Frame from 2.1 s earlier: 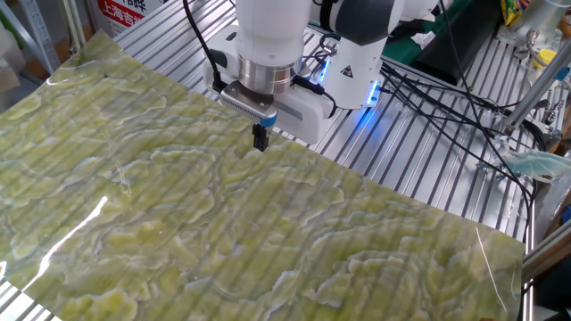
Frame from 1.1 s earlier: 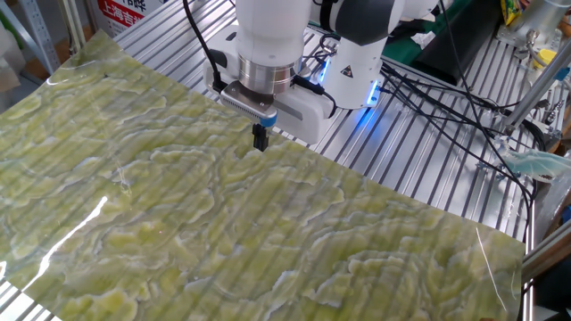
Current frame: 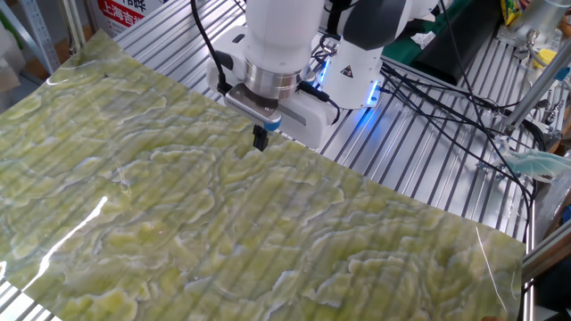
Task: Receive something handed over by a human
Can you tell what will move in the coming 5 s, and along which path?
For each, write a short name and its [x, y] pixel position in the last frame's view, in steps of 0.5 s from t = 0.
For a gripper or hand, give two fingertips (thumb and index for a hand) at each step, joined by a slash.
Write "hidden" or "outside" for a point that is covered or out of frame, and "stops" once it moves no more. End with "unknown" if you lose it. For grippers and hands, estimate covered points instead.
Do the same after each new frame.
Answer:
orange toy carrot: hidden hidden hidden hidden hidden [373, 251] [356, 263] [318, 290] [301, 283] [296, 250] [326, 209]
human hand: outside outside outside outside outside [416, 259]/[408, 278] [401, 269]/[394, 289] [368, 290]/[362, 311] [352, 283]/[346, 304] [344, 254]/[339, 273] [368, 218]/[362, 236]
gripper: [260, 147]/[260, 147] [260, 148]/[260, 148] [260, 149]/[260, 149] [260, 149]/[260, 149] [260, 149]/[260, 149] [260, 149]/[260, 149] [260, 149]/[260, 149] [239, 136]/[278, 159] [228, 127]/[264, 150] [214, 115]/[247, 137] [228, 113]/[259, 138]

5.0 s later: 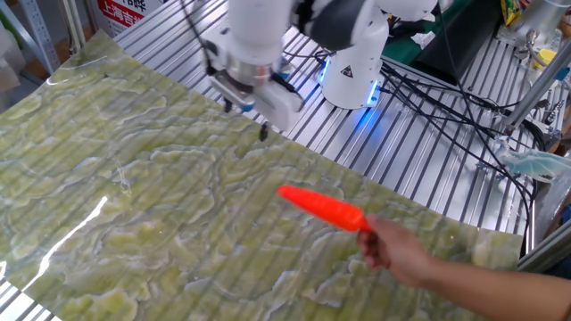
orange toy carrot: [326, 209] [351, 195] [359, 194] [334, 218] [310, 235] [270, 244] [272, 220] [307, 200] [350, 202] [321, 226] [285, 245]
human hand: [368, 218]/[362, 236] [391, 206]/[385, 224] [399, 207]/[393, 224] [376, 229]/[371, 246] [354, 244]/[349, 262] [317, 251]/[313, 269] [317, 228]/[313, 247] [350, 211]/[345, 230] [391, 215]/[385, 233] [367, 235]/[360, 254] [334, 251]/[329, 269]
gripper: [229, 113]/[259, 137] [264, 119]/[292, 145] [293, 119]/[319, 148] [326, 119]/[351, 149] [342, 117]/[364, 149] [326, 104]/[346, 134] [320, 96]/[334, 122] [333, 101]/[343, 128] [355, 111]/[363, 141] [365, 116]/[372, 148] [365, 128]/[372, 160]

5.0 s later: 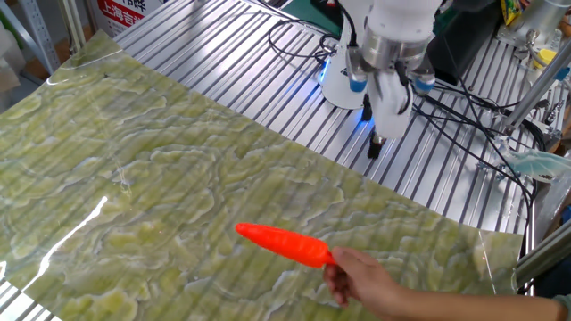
orange toy carrot: [285, 245] [291, 237] [308, 239] [331, 237] [346, 228] [350, 231] [355, 234] [359, 237] [366, 239] [375, 239] [363, 237]
human hand: [334, 251]/[329, 269] [336, 245]/[333, 263] [352, 247]/[347, 265] [374, 247]/[369, 264] [390, 239]/[385, 257] [395, 242]/[390, 260] [400, 245]/[395, 264] [405, 248]/[400, 268] [417, 248]/[412, 268] outside outside
gripper: [366, 125]/[372, 157] [362, 150]/[367, 181] [358, 191]/[357, 226] [358, 204]/[357, 239] [343, 222]/[336, 258] [325, 248]/[315, 286] [347, 249]/[342, 288] [355, 245]/[352, 284] [355, 245]/[352, 284] [355, 245]/[352, 284] [383, 241]/[391, 258]

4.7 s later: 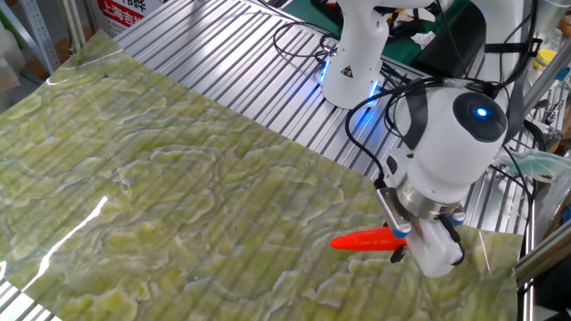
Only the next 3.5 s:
orange toy carrot: [377, 239] [353, 235] [328, 232] [287, 226] [267, 224] [239, 226] [212, 228] [190, 229]
gripper: [374, 243]/[379, 268] [370, 238]/[379, 256] [346, 231]/[356, 249] [307, 220]/[319, 237] [289, 215]/[301, 233] [266, 214]/[280, 230] [233, 209]/[248, 224] [212, 212]/[228, 226]

